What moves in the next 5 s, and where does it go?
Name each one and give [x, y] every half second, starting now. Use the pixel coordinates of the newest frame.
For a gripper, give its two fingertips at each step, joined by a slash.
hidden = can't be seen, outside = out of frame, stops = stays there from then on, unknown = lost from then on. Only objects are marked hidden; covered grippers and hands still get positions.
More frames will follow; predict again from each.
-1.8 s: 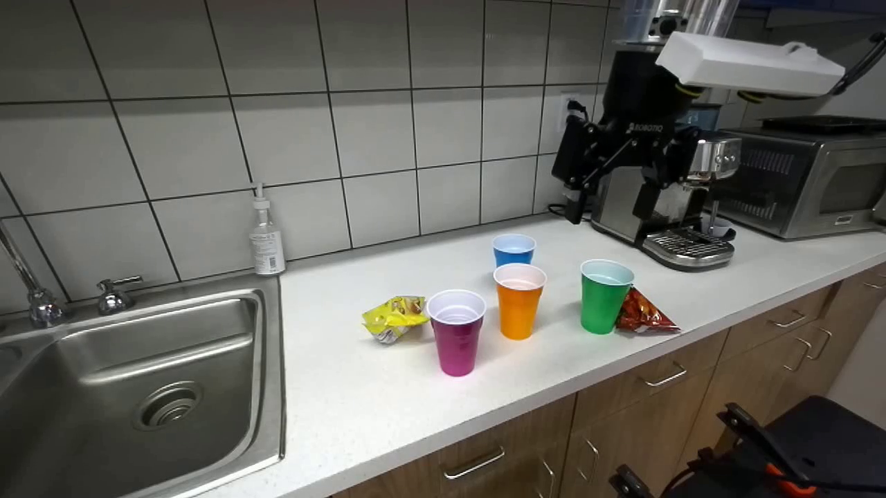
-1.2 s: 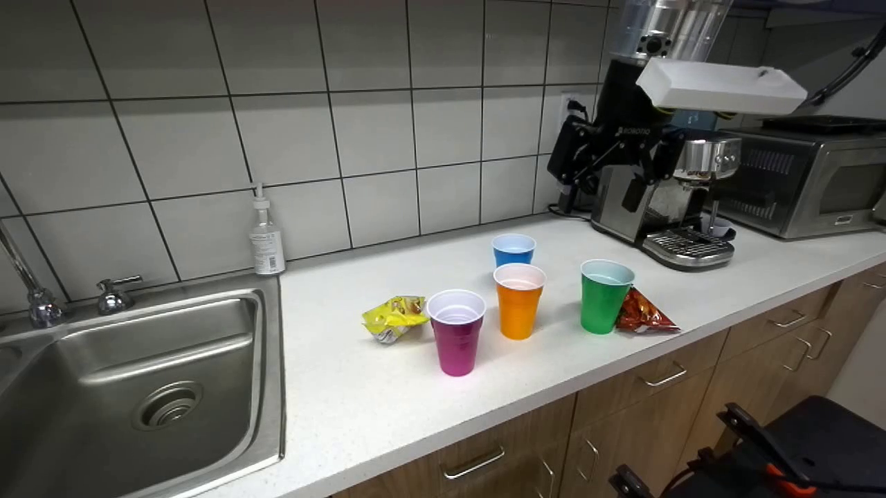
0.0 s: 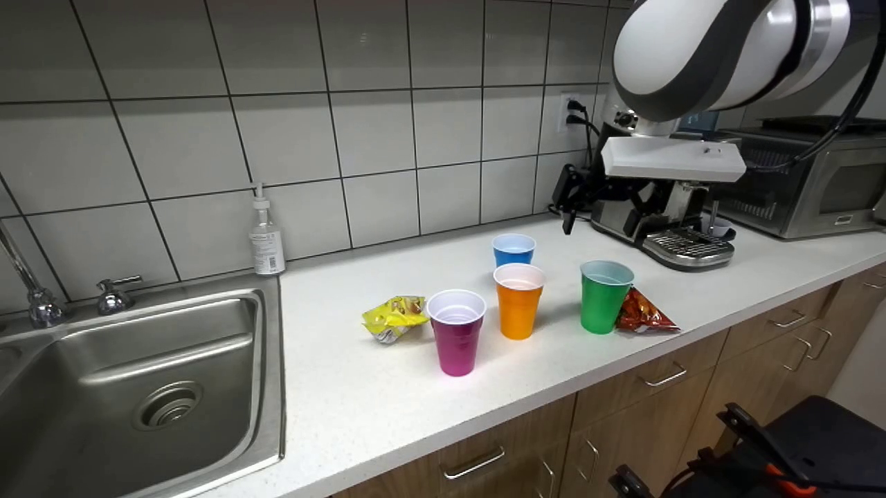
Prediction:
green plastic cup: [604, 296] [604, 296] [604, 296] [604, 296] [604, 296] [604, 296] [604, 296] [604, 296] [607, 296] [601, 283] [589, 263]
gripper: [625, 232]/[569, 232] [623, 242]/[568, 240] [620, 243]/[566, 242] [623, 250]/[570, 249] [621, 263]/[570, 262] [616, 270]/[565, 269] [613, 278]/[563, 277] [596, 286]/[575, 286] [589, 285]/[587, 285] [583, 271]/[582, 271] [574, 249]/[573, 249]

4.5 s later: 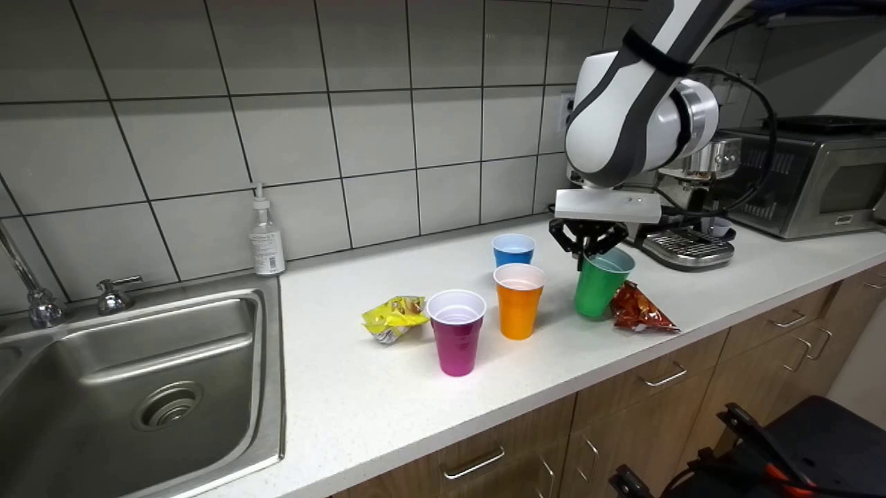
green plastic cup: [601, 282] [588, 261] [574, 240] [559, 224] [541, 227] [535, 236] [538, 243] [542, 251] [538, 253] [533, 254] [529, 261]
gripper: [583, 269]/[581, 269] [573, 248]/[572, 248] [556, 226]/[555, 226] [543, 207]/[541, 207] [525, 211]/[523, 211] [518, 220]/[516, 220] [520, 226]/[518, 226] [525, 237]/[524, 237] [520, 240]/[518, 240] [514, 241]/[512, 241] [511, 249]/[510, 249]

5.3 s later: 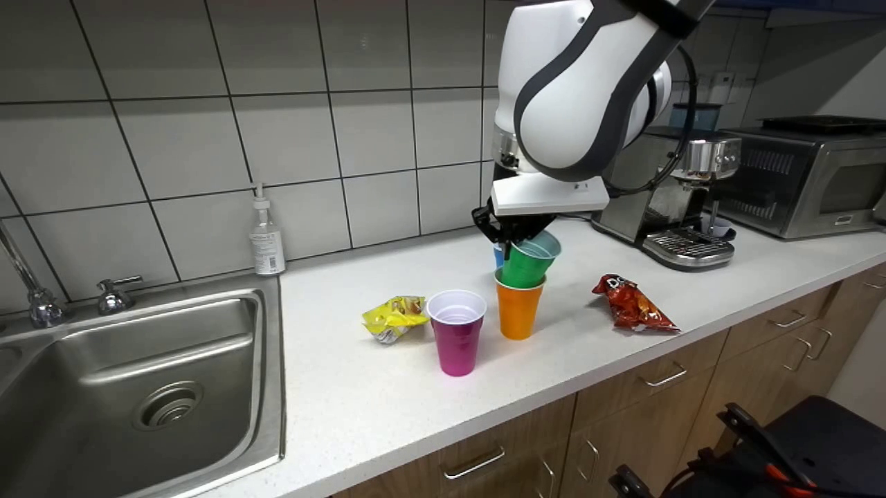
green plastic cup: [527, 264] [519, 271] [518, 279] [515, 284] [501, 284] [491, 295] stops
orange plastic cup: [518, 300] [512, 299] [511, 299] [510, 299] [497, 300] stops
gripper: [507, 256]/[506, 256] [498, 263]/[496, 263] [497, 272]/[496, 273] [501, 279]/[495, 280] [513, 267]/[479, 273] [518, 259]/[470, 267] [519, 253]/[472, 259] [530, 245]/[482, 249] [533, 245]/[485, 247] [534, 246]/[486, 248] [535, 239]/[488, 239]

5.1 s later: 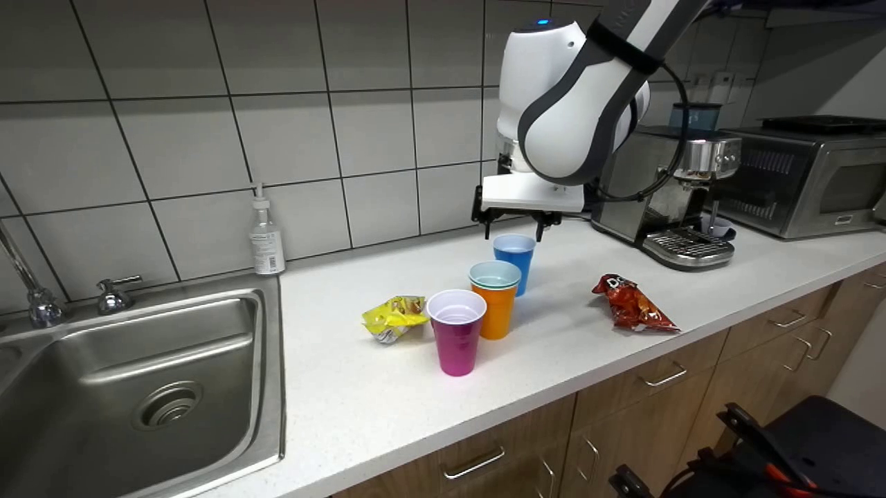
gripper: [536, 238]/[489, 238] [530, 237]/[485, 236] [524, 236]/[480, 236] [513, 240]/[470, 239] [510, 242]/[469, 241] [508, 244]/[468, 243] [510, 247]/[472, 247] [500, 250]/[482, 250] [495, 249]/[493, 249] [496, 247]/[494, 247] [500, 244]/[498, 244]

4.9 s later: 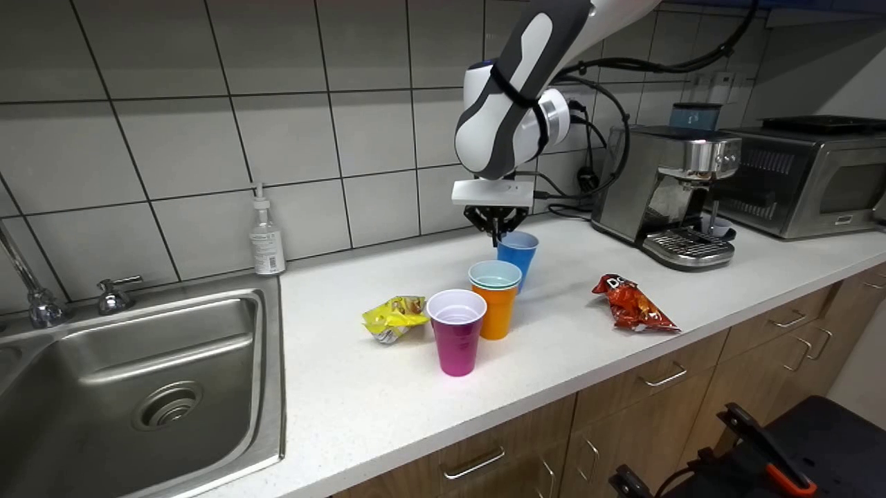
blue plastic cup: [514, 261] [518, 252] [521, 239] [519, 229] [512, 225] [508, 220] [502, 218] [498, 218] [498, 225] [499, 233] [501, 244]
gripper: [499, 245]/[497, 245] [503, 235]/[500, 235] [505, 223]/[503, 223] [502, 213]/[500, 213] [495, 209]/[493, 209] [491, 203]/[489, 203] [485, 199]/[483, 200] [480, 199]/[477, 199] [480, 209]/[478, 209] [480, 216]/[478, 217] [482, 226]/[480, 227]

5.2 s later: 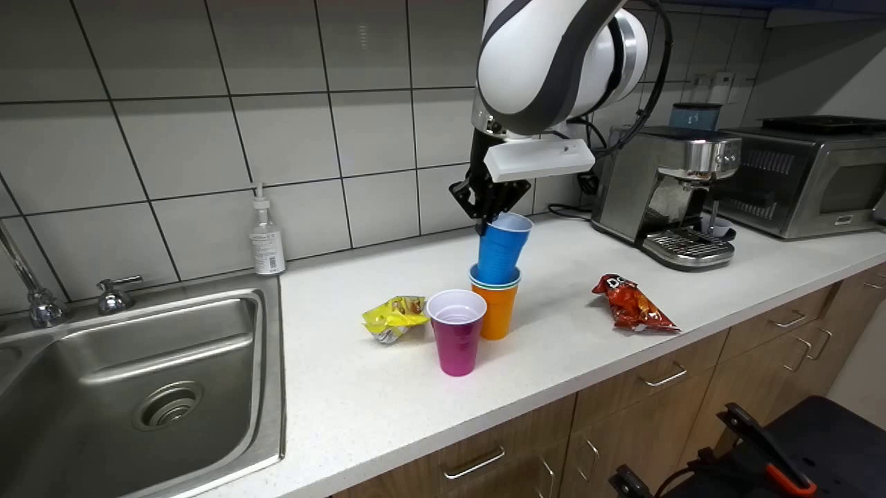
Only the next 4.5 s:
blue plastic cup: [501, 249] [496, 277] [492, 290] stops
gripper: [483, 232]/[480, 233] [491, 233]/[473, 238] [501, 223]/[458, 232] [494, 223]/[448, 233] [494, 224]/[449, 234] [494, 225]/[449, 236] [482, 228]/[438, 244] [462, 243]/[418, 264] [454, 267]/[409, 292] [459, 289]/[415, 314]

